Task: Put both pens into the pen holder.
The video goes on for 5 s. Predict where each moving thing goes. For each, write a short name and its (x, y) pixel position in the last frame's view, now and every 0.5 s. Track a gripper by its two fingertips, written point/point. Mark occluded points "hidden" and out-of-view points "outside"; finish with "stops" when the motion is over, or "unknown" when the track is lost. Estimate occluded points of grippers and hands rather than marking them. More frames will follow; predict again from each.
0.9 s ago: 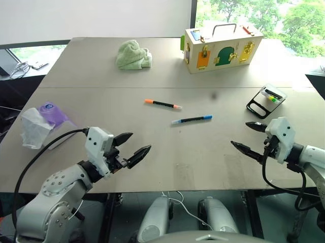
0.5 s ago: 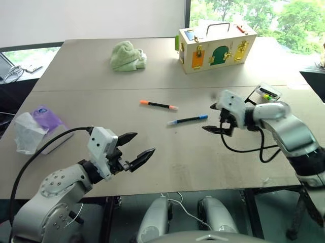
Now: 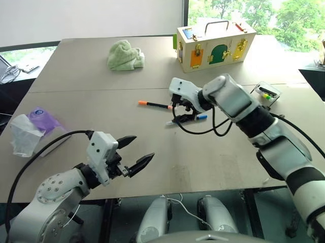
black pen with blue cap: (187, 120) (187, 120) (201, 89) (239, 62) (261, 69) (261, 69) (261, 77) (261, 83) (259, 91) stops
black pen with orange cap: (157, 105) (157, 105) (157, 105) (155, 105) (154, 106) (154, 106) (156, 105) (156, 105) (157, 105) (157, 105) (155, 111)
left gripper: (137, 137)/(154, 153) (136, 140)/(154, 157) (143, 133)/(161, 150) (151, 123)/(169, 140) (154, 119)/(172, 136) (160, 118)/(177, 138) (162, 118)/(178, 139) (165, 119)/(180, 142) (155, 112)/(169, 128) (152, 100)/(163, 115) (159, 108)/(162, 114)
right gripper: (175, 103)/(172, 121) (175, 111)/(172, 126) (195, 73)/(192, 80) (238, 43)/(233, 46) (260, 51)/(255, 55) (262, 52)/(257, 55) (261, 60)/(255, 63) (265, 63)/(253, 70) (274, 68)/(250, 81) (241, 107)/(223, 126) (233, 120)/(214, 137)

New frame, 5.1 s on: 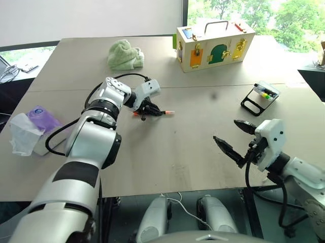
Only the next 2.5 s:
black pen with orange cap: (154, 113) (172, 133) (181, 136) (218, 112) (267, 73) (264, 90)
left gripper: (160, 111)/(162, 114) (182, 124)/(184, 128) (188, 127)/(189, 131) (176, 113)/(185, 125) (192, 105)/(203, 120) (192, 104)/(203, 120)
right gripper: (234, 120)/(213, 137) (205, 113)/(188, 119) (187, 116)/(183, 117) (222, 94)/(218, 96) (270, 53)/(263, 57) (269, 68)/(262, 72)

